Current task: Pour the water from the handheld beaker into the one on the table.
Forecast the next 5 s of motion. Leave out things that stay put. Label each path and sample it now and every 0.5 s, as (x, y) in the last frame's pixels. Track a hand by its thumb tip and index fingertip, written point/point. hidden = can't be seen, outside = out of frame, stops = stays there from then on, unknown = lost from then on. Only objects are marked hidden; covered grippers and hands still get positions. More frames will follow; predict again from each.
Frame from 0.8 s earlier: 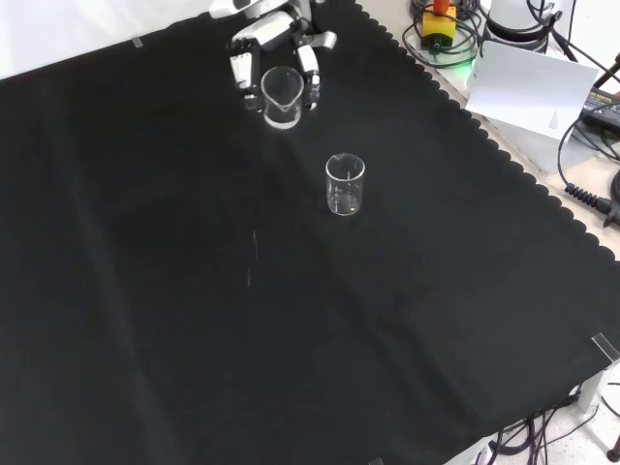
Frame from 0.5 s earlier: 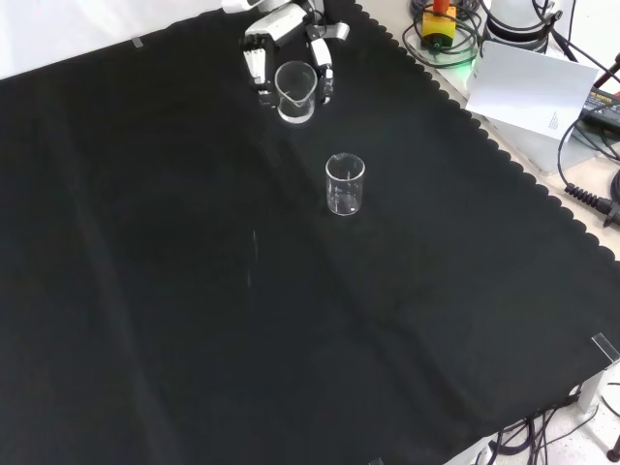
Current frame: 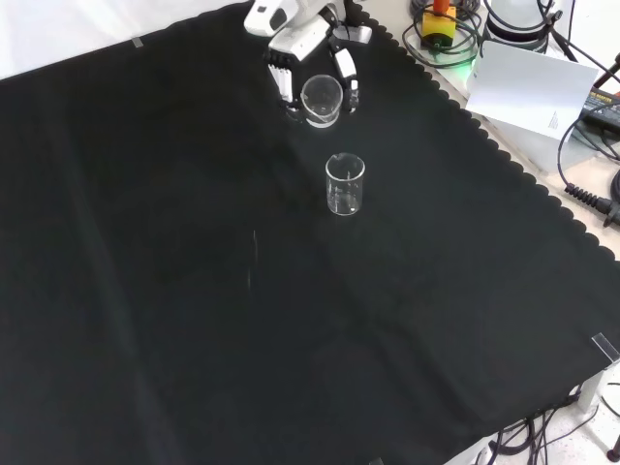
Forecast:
clear glass beaker: (322, 101) (336, 111) (340, 114) (337, 108) (342, 108) (344, 124) (345, 125) stops
five-fingered robot hand: (352, 108)/(296, 116) (364, 118)/(308, 128) (368, 121)/(311, 132) (365, 115)/(307, 121) (370, 114)/(314, 123) (372, 129)/(317, 146) (374, 129)/(318, 148) (375, 129)/(319, 149) stops

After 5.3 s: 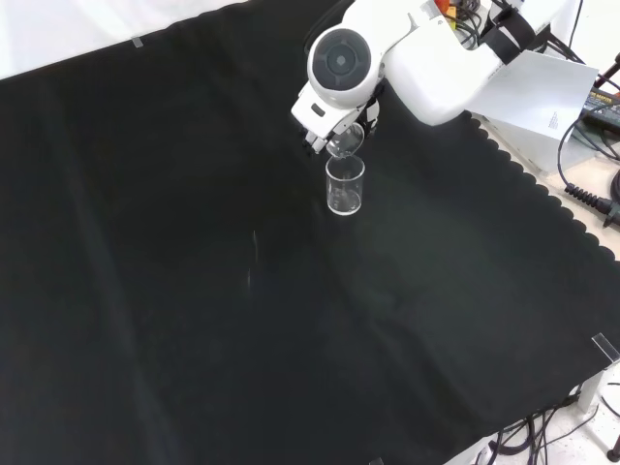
five-fingered robot hand: (371, 132)/(315, 153) (372, 132)/(316, 154) (374, 132)/(318, 157) (374, 131)/(318, 157) (374, 130)/(318, 157) (374, 130)/(319, 157) (375, 130)/(319, 156) (375, 130)/(319, 155) (375, 130)/(319, 152) (371, 126)/(315, 144) (368, 120)/(311, 137)

